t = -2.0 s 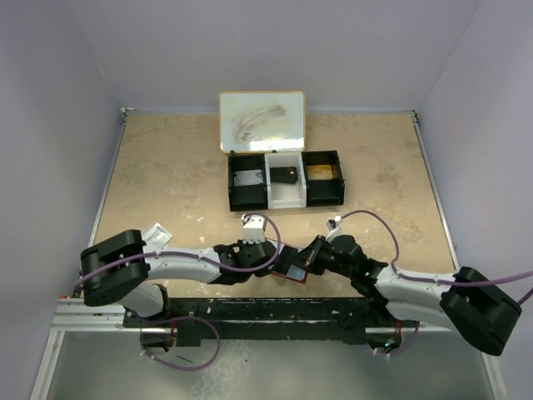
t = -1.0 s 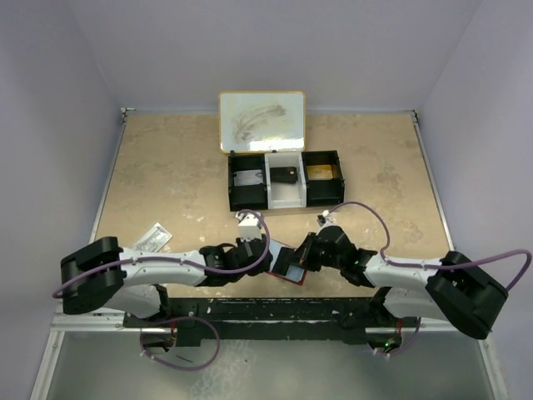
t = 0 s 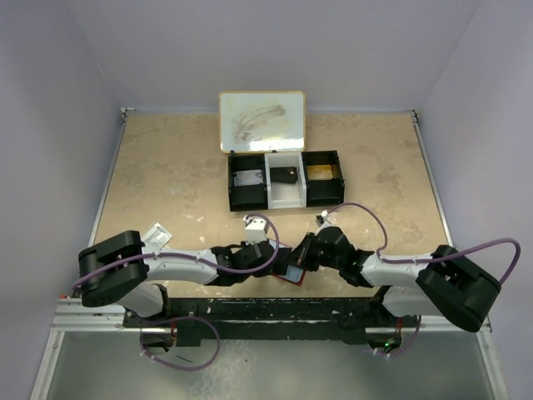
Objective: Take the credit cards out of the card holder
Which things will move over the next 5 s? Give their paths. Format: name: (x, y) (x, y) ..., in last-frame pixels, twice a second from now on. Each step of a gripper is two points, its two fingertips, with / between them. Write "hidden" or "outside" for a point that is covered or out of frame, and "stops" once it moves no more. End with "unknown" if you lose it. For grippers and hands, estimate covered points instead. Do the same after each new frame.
black credit card: (282, 261) (288, 239) (291, 212) (287, 180) (281, 176) hidden hidden hidden hidden hidden (286, 176)
robot's left gripper: (268, 262)/(271, 262) (251, 243)/(267, 242) (194, 212)/(220, 206) (163, 208)/(190, 201) (153, 211)/(181, 203) stops
robot's right gripper: (283, 259)/(283, 259) (287, 239)/(287, 239) (294, 210)/(294, 210) (302, 187)/(302, 187) (292, 173)/(292, 173) (287, 169)/(287, 169) (287, 165)/(287, 165) (286, 169)/(286, 169) (284, 173)/(285, 168) (285, 171)/(285, 171) (280, 189)/(280, 189)

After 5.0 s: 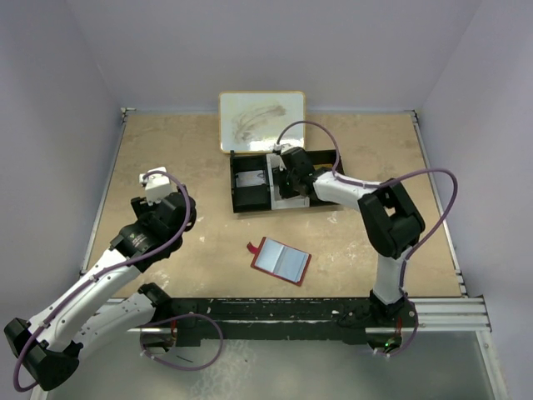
robot's left gripper: (154, 212)/(182, 204) (154, 212)/(182, 205) (154, 212)/(182, 205) (156, 212)/(183, 205) (167, 210)/(194, 206) (178, 211)/(205, 209) (180, 212)/(207, 211) (185, 213)/(211, 212) (227, 242)/(247, 244) (241, 255)/(257, 257) (248, 258)/(256, 258)
robot's right gripper: (281, 192)/(281, 192) (284, 188)/(285, 188) (288, 181)/(289, 181) (288, 180)/(294, 179) (300, 209)/(309, 209) (286, 256)/(296, 256) (291, 258)/(301, 259) (291, 260)/(301, 261) (287, 258)/(295, 259) (286, 258)/(295, 259) (290, 260)/(299, 263)

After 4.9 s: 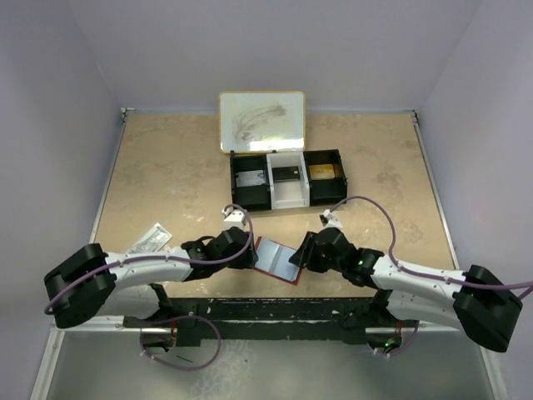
robot's right gripper: (290, 260)/(299, 262) (291, 258)/(299, 260) (291, 258)/(300, 260) (288, 254)/(297, 256) (288, 254)/(297, 257) (290, 256)/(298, 259) (285, 255)/(293, 257) (284, 253)/(291, 255) (280, 249)/(288, 250) (275, 250)/(283, 250) (275, 251)/(283, 251)

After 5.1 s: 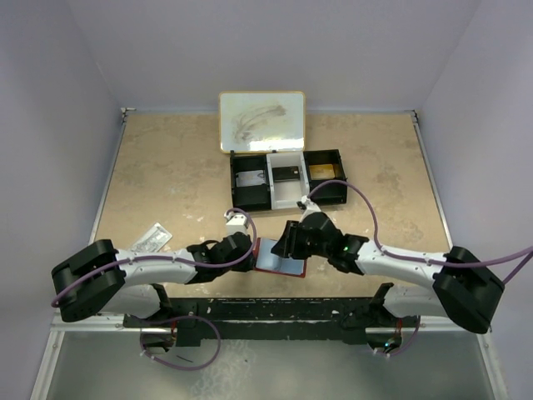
robot's left gripper: (253, 260)/(256, 260) (252, 261)/(254, 261) (246, 258)/(248, 258) (235, 255)/(238, 255) (236, 256)/(238, 255) (246, 255)/(250, 255) (254, 264)/(261, 264) (258, 264)/(265, 264) (266, 262)/(272, 263) (257, 259)/(262, 260) (258, 258)/(262, 259)
robot's right gripper: (272, 251)/(280, 251) (264, 247)/(271, 247) (261, 250)/(276, 247) (257, 252)/(276, 248) (255, 254)/(273, 251) (256, 254)/(271, 253) (256, 253)/(271, 253) (256, 253)/(270, 253) (260, 246)/(277, 247) (269, 250)/(280, 250) (267, 252)/(274, 253)

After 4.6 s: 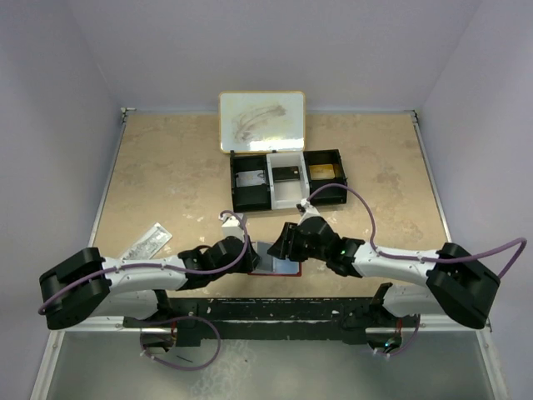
robot's left gripper: (257, 258)/(261, 259) (261, 256)/(266, 256) (283, 260)/(289, 261) (278, 251)/(285, 252) (262, 255)/(273, 255) (273, 260)/(284, 260) (273, 260)/(282, 260) (273, 261)/(278, 261) stops
robot's right gripper: (268, 251)/(277, 252) (269, 250)/(278, 251) (297, 237)/(310, 241) (289, 244)/(301, 246) (280, 252)/(288, 253) (285, 258)/(290, 259) (283, 257)/(288, 258) stops

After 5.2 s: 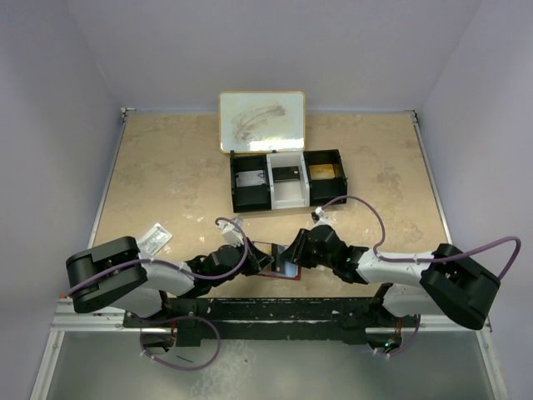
black credit card: (278, 258) (277, 258) (274, 258) (266, 257) (264, 257) (263, 258) (264, 258) (266, 257) (267, 257) (268, 259) (269, 262)
robot's left gripper: (273, 258)/(274, 258) (276, 260)/(278, 260) (274, 260)/(275, 260) (264, 259)/(265, 259) (260, 257)/(261, 256) (259, 259)/(260, 258) (259, 258)/(260, 258) (262, 257)/(262, 257) (263, 261)/(264, 261) (265, 262)/(265, 262) (264, 265)/(267, 264)
robot's right gripper: (281, 256)/(286, 258) (280, 256)/(285, 257) (280, 256)/(285, 257) (279, 255)/(284, 257) (276, 250)/(282, 250) (269, 264)/(274, 266) (267, 265)/(271, 267) (268, 266)/(272, 268) (268, 266)/(272, 268) (273, 269)/(273, 270) (275, 273)/(275, 273)

